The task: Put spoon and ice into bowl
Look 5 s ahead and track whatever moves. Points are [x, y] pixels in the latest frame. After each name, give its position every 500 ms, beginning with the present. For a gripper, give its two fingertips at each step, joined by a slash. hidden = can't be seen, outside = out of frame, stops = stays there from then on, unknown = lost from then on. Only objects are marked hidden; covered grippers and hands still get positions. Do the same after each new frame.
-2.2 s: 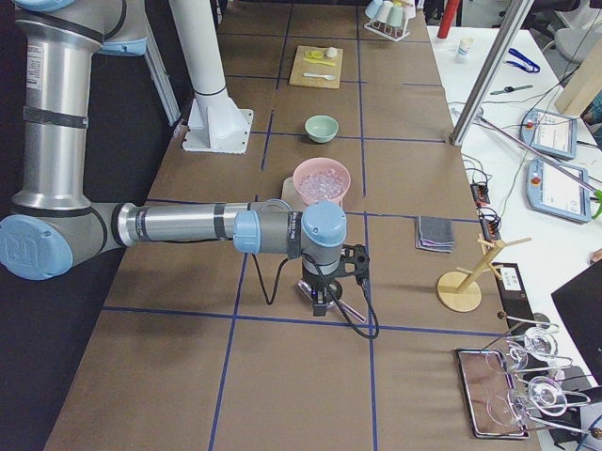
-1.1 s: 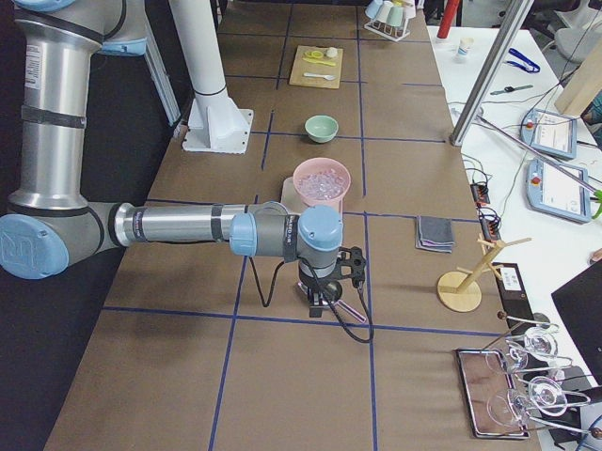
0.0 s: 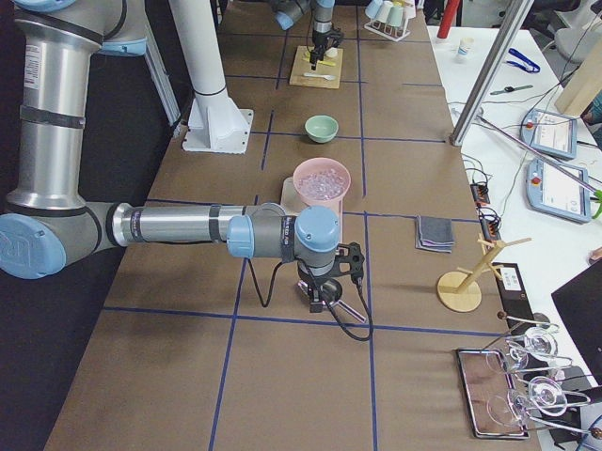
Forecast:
white plastic spoon: [320, 76] [320, 76] [320, 76] [320, 76] [320, 76] [322, 77] [323, 78] [324, 83] [322, 95] [321, 108] [318, 117]
robot's left gripper: [319, 58]/[313, 67] [314, 71]/[307, 79] [314, 74]/[308, 81] [313, 75]/[309, 82] [313, 76]/[309, 81] [312, 77]/[310, 80] [313, 76]/[311, 78] [316, 86]/[315, 88] [313, 103]/[312, 105] [313, 111]/[311, 113] [311, 118]/[310, 120]

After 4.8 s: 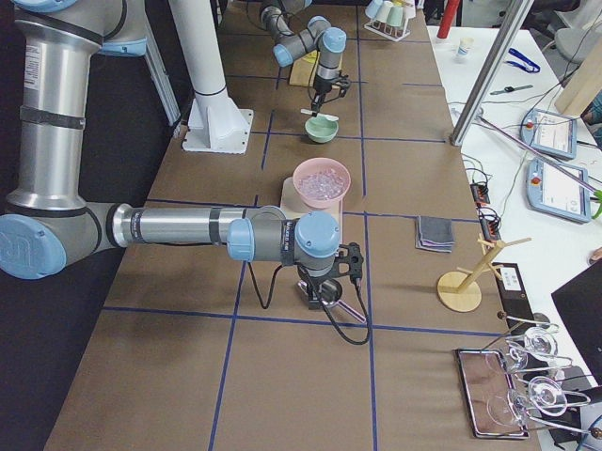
clear ice cube: [321, 187] [321, 187] [321, 187] hidden hidden hidden [321, 187] [321, 187] [321, 187] [320, 175] [316, 138]
robot's left gripper: [312, 115]/[311, 118] [309, 120]/[307, 122] [312, 116]/[306, 125] [319, 103]/[312, 112] [321, 74]/[316, 82] [317, 65]/[312, 74] [316, 63]/[311, 72] [316, 63]/[311, 72] [316, 63]/[311, 72] [316, 62]/[311, 72] [314, 52]/[309, 62]
robot's right gripper: [312, 267]/[314, 300] [312, 267]/[314, 300] [313, 266]/[314, 299] [320, 243]/[320, 274] [328, 206]/[324, 232] [330, 183]/[318, 204] [331, 178]/[317, 193] [329, 178]/[315, 192] [328, 182]/[316, 194] [325, 185]/[321, 189] [324, 147]/[321, 152]

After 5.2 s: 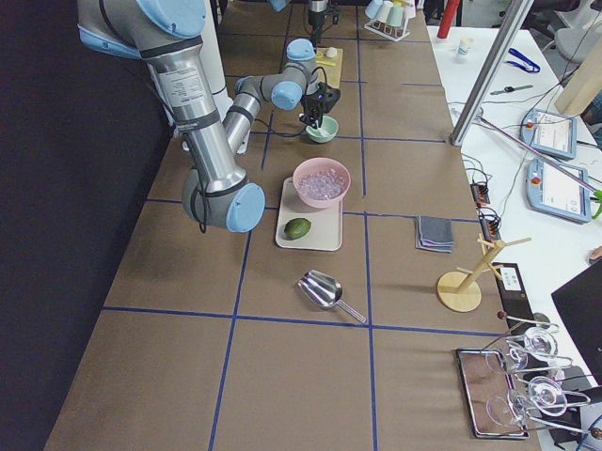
robot's left gripper: [313, 48]/[310, 58] [313, 45]/[310, 55] [313, 44]/[310, 54] [313, 44]/[310, 53] [312, 35]/[309, 45] [319, 19]/[315, 28] [325, 6]/[319, 15] stops
robot's right gripper: [320, 132]/[317, 137] [317, 113]/[313, 117] [318, 116]/[315, 121] [322, 110]/[312, 122] [325, 124]/[314, 142] [323, 177]/[316, 200] [312, 238]/[313, 268] [306, 253]/[310, 285] [307, 255]/[311, 286] [306, 258]/[312, 289] [307, 251]/[313, 282]

